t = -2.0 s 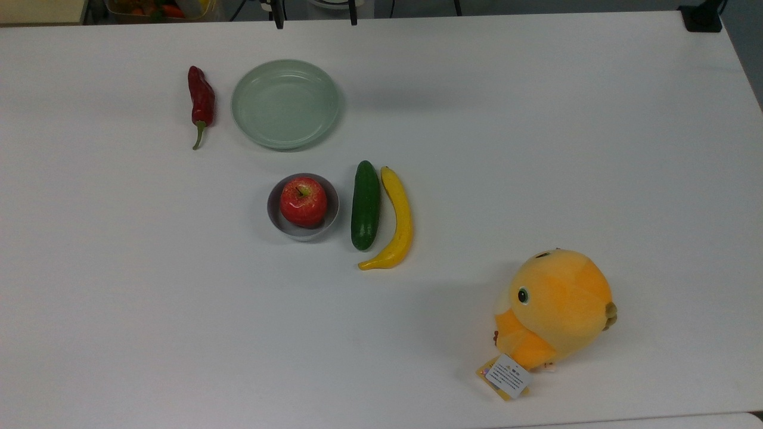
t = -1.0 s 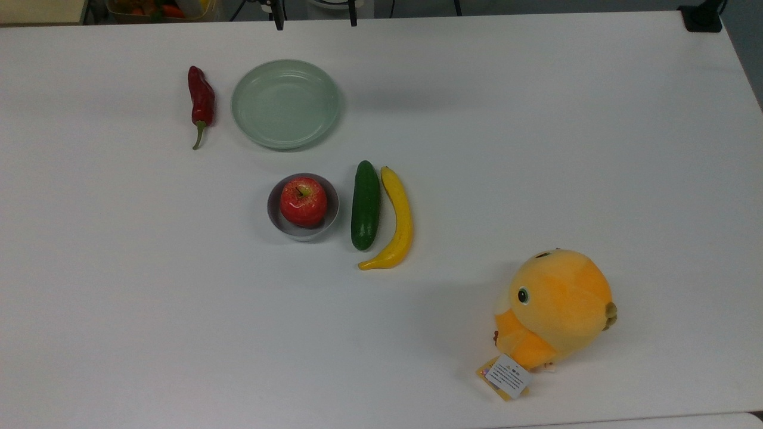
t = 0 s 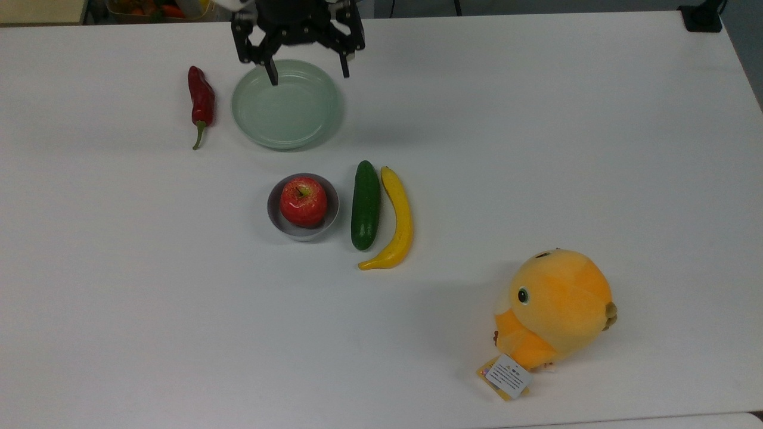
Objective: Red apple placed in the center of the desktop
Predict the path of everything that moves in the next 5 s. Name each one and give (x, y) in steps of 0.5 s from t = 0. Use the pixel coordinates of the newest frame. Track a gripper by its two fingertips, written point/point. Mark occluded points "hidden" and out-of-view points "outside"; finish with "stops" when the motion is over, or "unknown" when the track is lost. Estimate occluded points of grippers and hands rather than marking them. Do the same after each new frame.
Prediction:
red apple: (303, 203) (303, 203) (303, 203) (303, 203) (303, 203) (304, 204) (305, 204) (305, 204) (305, 205) (298, 174) (296, 109)
gripper: (277, 81)/(342, 73) (291, 141)/(351, 130) (287, 181)/(345, 170) (283, 196)/(338, 186) (280, 204)/(332, 194) (280, 212)/(331, 201) (280, 213)/(329, 202) (284, 214)/(325, 205) (282, 214)/(324, 205) (272, 193)/(318, 185) (267, 120)/(319, 114)

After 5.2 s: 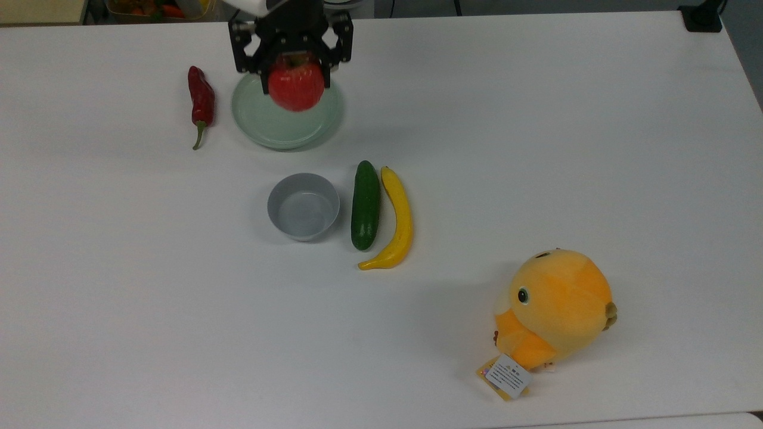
red apple: (296, 83) (288, 31) (276, 40) (261, 99) (264, 149) (271, 163) stops
gripper: (267, 94)/(321, 88) (262, 36)/(314, 30) (252, 50)/(299, 46) (239, 110)/(285, 108) (243, 157)/(287, 156) (251, 171)/(293, 169) (257, 175)/(298, 171) (253, 173)/(303, 169) (248, 166)/(301, 163) (243, 90)/(304, 95) (281, 20)/(348, 26)

